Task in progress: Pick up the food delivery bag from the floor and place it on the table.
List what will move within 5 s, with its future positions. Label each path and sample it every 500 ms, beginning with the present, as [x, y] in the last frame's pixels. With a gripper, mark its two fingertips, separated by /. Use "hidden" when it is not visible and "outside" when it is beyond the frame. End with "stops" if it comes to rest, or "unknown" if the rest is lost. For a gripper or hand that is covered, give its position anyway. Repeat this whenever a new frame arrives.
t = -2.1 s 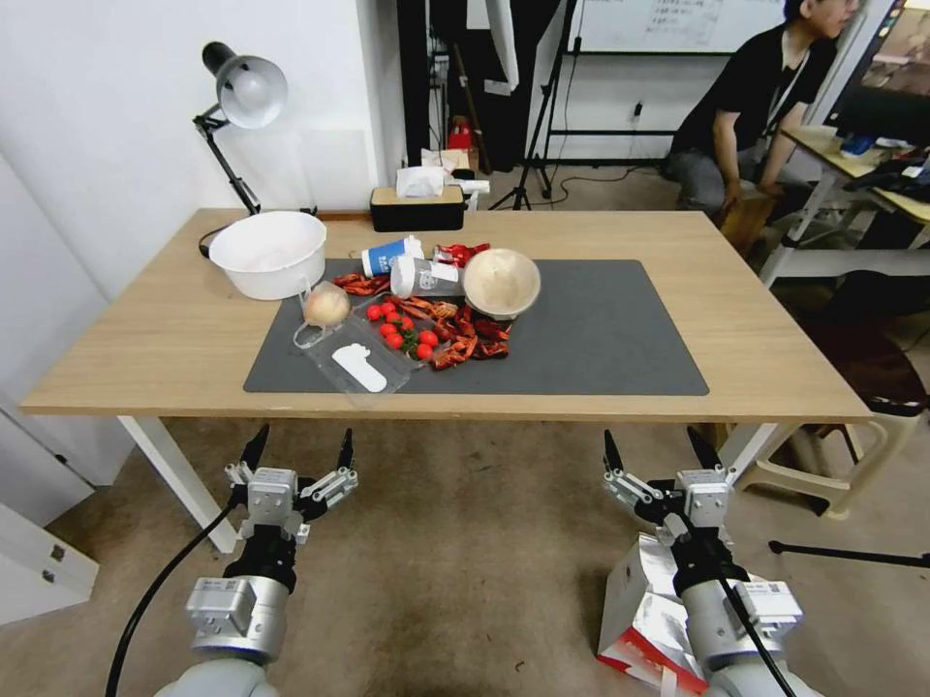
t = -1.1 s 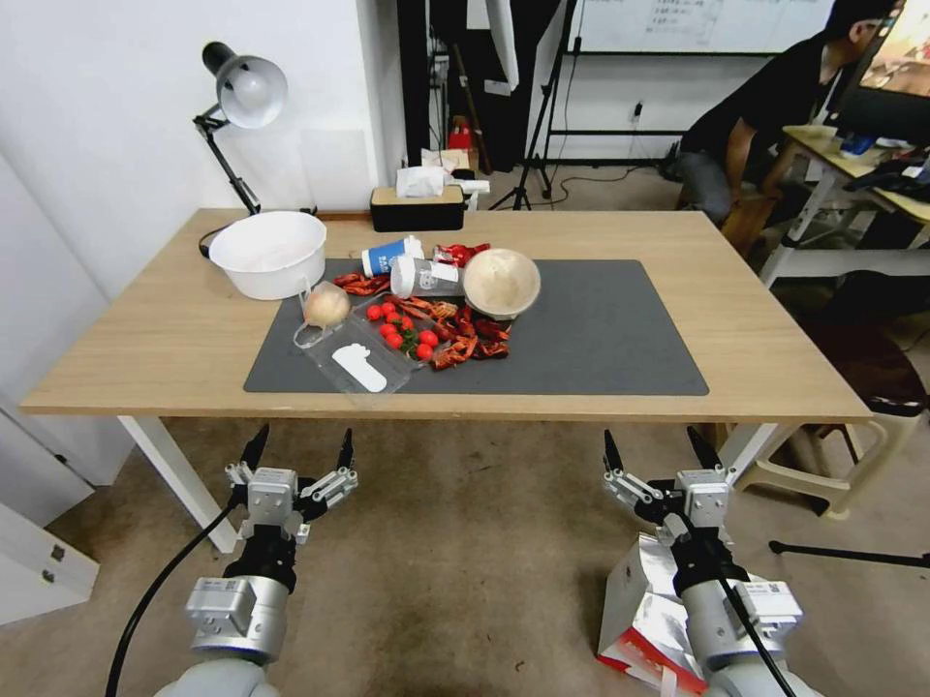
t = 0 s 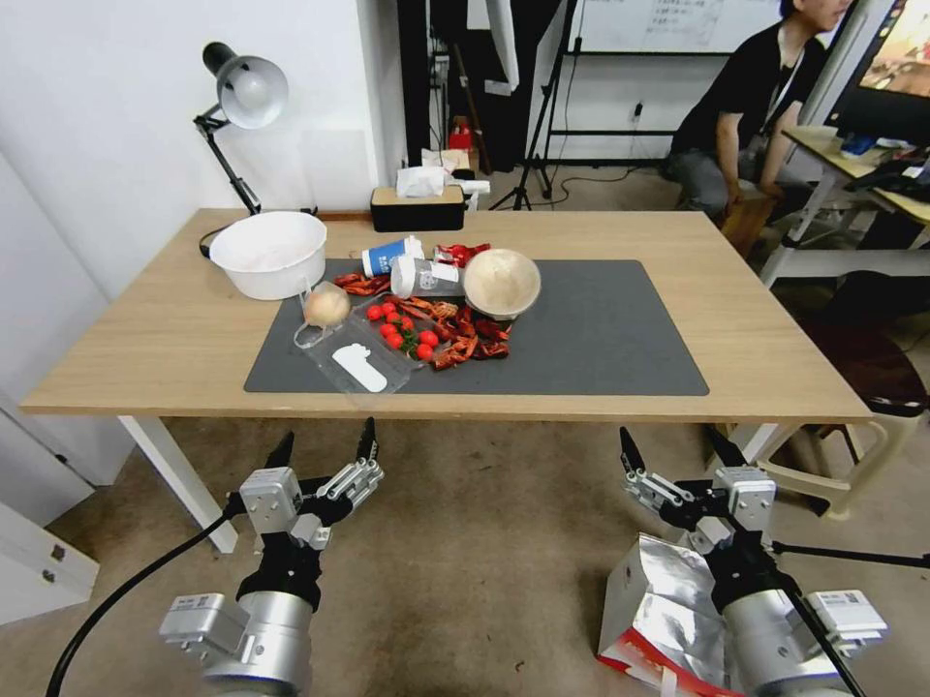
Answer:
red and white food delivery bag: [692, 624] [695, 622] [699, 619] [705, 615] [710, 612] [715, 610] [721, 607] [726, 605] [732, 602] [738, 600] [743, 597]
robot's left gripper: [293, 431]/[371, 418] [295, 437]/[371, 422] [294, 442]/[369, 427] [293, 444]/[369, 430] [294, 445]/[369, 432] [295, 446]/[370, 433] [295, 447]/[371, 434] [294, 447]/[370, 437] stops
robot's right gripper: [708, 428]/[625, 430] [708, 428]/[625, 431] [709, 430]/[625, 433] [706, 433]/[624, 436] [703, 435]/[621, 439] [702, 436]/[620, 440] stops

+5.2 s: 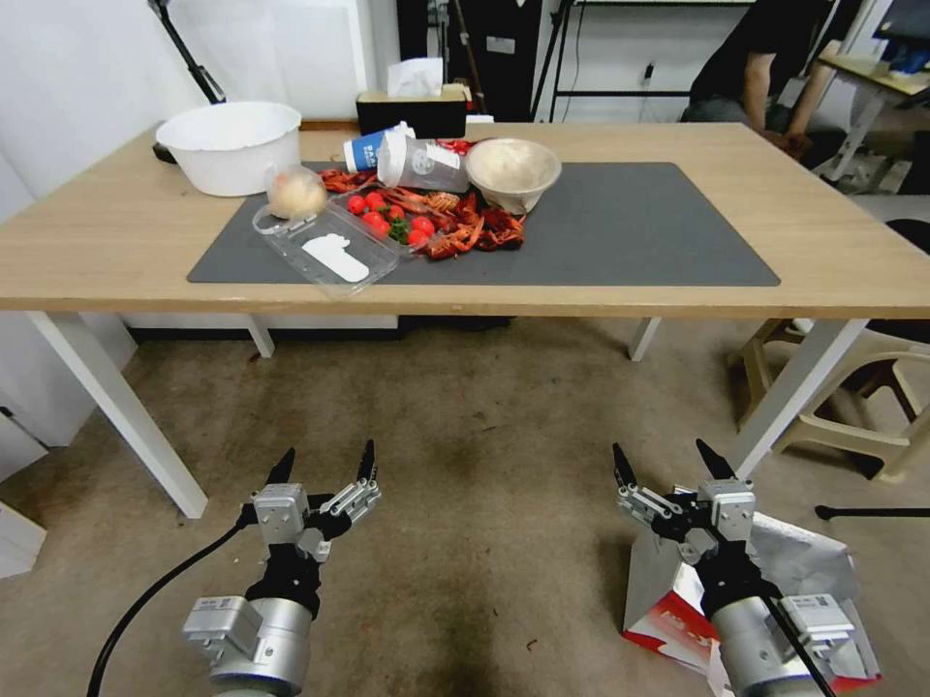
red and white food delivery bag: [745, 595] [751, 593] [757, 591] [764, 587] [769, 584] [775, 580] [781, 575] [785, 570] stops
robot's right gripper: [698, 443]/[618, 447] [696, 443]/[616, 447] [695, 444]/[616, 448] [693, 446]/[615, 450] [694, 446]/[615, 450] [696, 444]/[617, 448] [699, 444]/[619, 448] [698, 446]/[619, 450] [699, 446]/[621, 451] [713, 422]/[641, 446] [715, 416]/[667, 460]

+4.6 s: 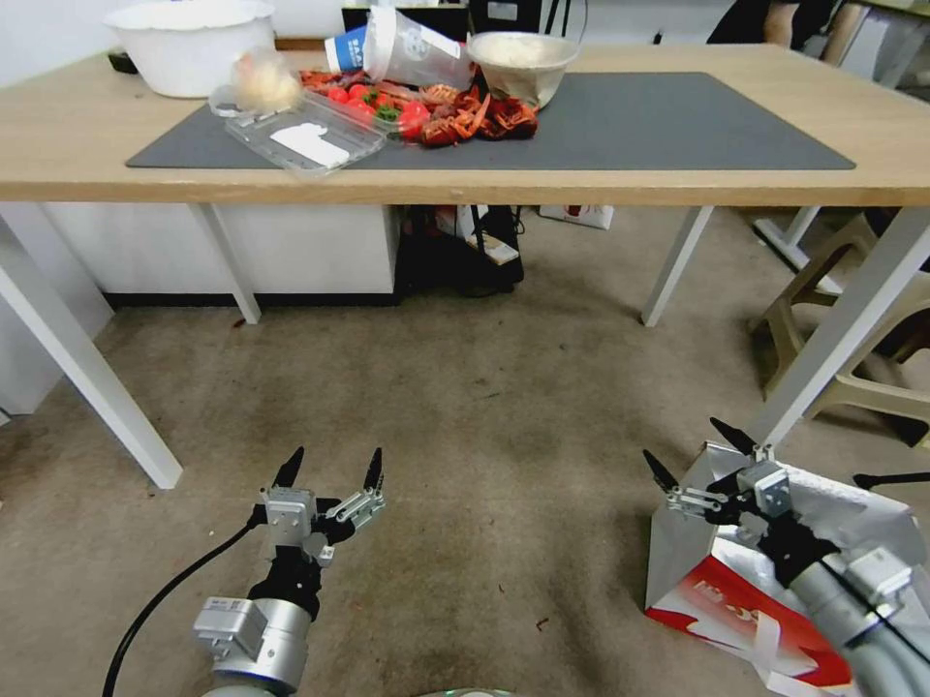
red and white food delivery bag: [786, 569] [786, 569] [786, 569] [786, 569] [786, 569] [786, 569] [783, 571] [766, 572] [725, 573] [685, 573] [652, 574]
robot's left gripper: [307, 449]/[382, 450] [306, 455]/[379, 454] [305, 456]/[377, 453] [300, 456]/[372, 452] [298, 458]/[370, 454] [296, 462]/[368, 456] [294, 461]/[367, 455] [292, 454]/[366, 448] [290, 446]/[365, 445] [287, 444]/[362, 441] [280, 445]/[355, 439]
robot's right gripper: [712, 422]/[648, 453] [726, 412]/[688, 462] [760, 425]/[744, 483] [754, 427]/[742, 481] [733, 441]/[729, 495] [720, 459]/[717, 491] [717, 472]/[716, 477] [707, 476]/[707, 476] [696, 467]/[696, 467] [678, 452]/[678, 452] [672, 435]/[672, 435]

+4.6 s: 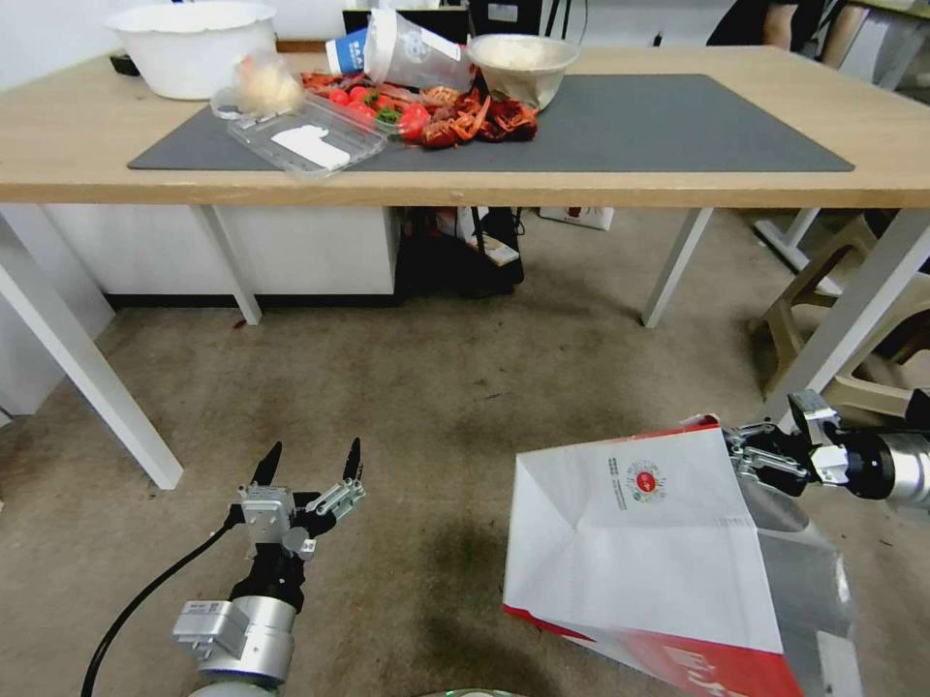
red and white food delivery bag: [677, 574] [646, 574] [614, 574] [604, 576] stops
robot's left gripper: [285, 444]/[359, 440] [279, 444]/[354, 438] [277, 441]/[353, 433] stops
robot's right gripper: [675, 446]/[675, 447] [669, 433]/[669, 433] [653, 441]/[653, 441] stops

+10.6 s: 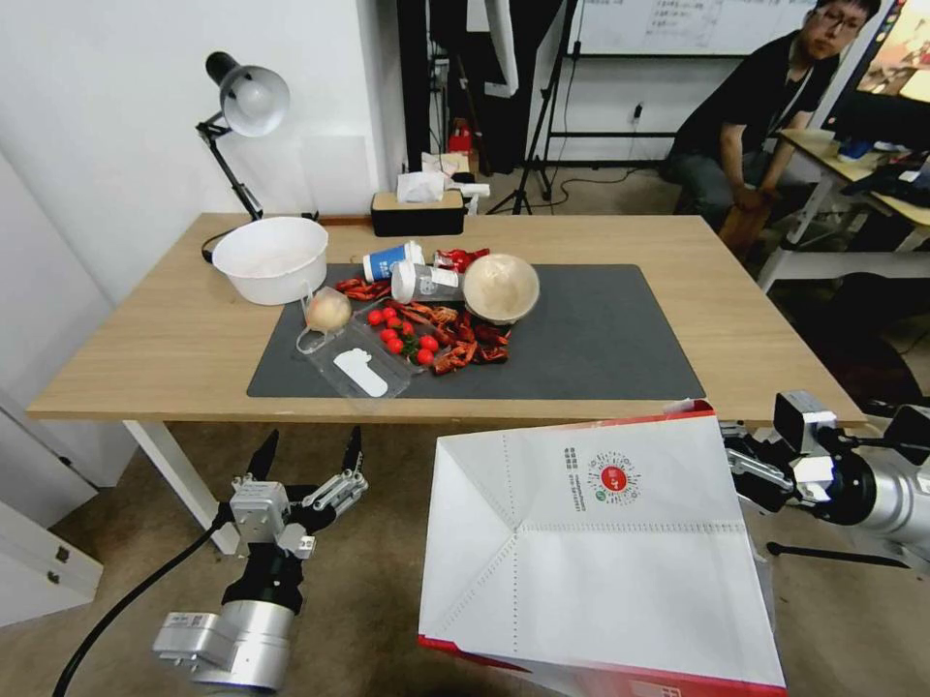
red and white food delivery bag: [602, 572] [609, 553] [658, 455] [689, 296] [737, 286] [747, 277] [749, 276] [741, 273] [725, 270] [708, 267] [690, 264]
robot's right gripper: [644, 439]/[645, 439] [656, 415]/[656, 415] [718, 282]/[719, 282] [784, 150]/[784, 150] [834, 159]/[834, 159] [848, 191]/[847, 191] [852, 204]/[852, 203] [846, 202]/[846, 201] [835, 213]/[831, 209] [858, 207]/[832, 182] [859, 210]/[816, 175]

